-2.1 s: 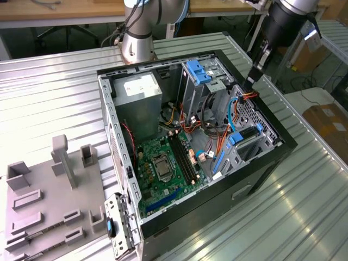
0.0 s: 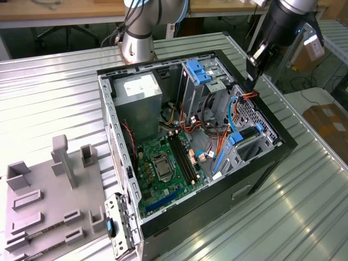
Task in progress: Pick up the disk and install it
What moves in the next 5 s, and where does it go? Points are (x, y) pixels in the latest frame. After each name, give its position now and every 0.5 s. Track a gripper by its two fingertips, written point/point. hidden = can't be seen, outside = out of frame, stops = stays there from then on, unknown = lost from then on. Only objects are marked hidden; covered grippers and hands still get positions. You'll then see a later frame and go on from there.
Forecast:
black robot gripper: (246, 89)/(250, 91) (247, 88)/(251, 91) (248, 88)/(252, 90) (250, 87)/(254, 89) (252, 86)/(256, 88) (255, 86)/(258, 88) (255, 87)/(259, 89) stops

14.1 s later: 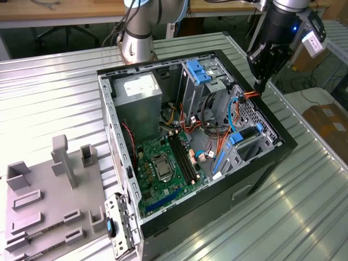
multicolored power cable: (250, 96) (250, 97) (250, 98) (250, 99) (250, 99) (250, 99) (250, 100) (249, 101) stops
black robot gripper: (256, 94)/(260, 96) (255, 95)/(259, 97) (256, 96)/(259, 98) (257, 98)/(260, 100) (257, 98)/(260, 100) (256, 99)/(260, 100) (255, 100)/(259, 101) (254, 101)/(258, 103) (253, 102)/(257, 104) stops

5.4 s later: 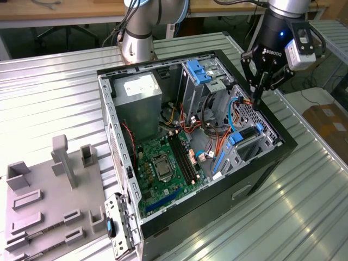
black robot gripper: (252, 105)/(256, 106) (252, 105)/(256, 106) (253, 107)/(257, 108) (253, 110)/(257, 111) (253, 110)/(257, 111) (253, 109)/(257, 110) (255, 110)/(259, 111) (257, 112)/(261, 113) (256, 113)/(260, 114) stops

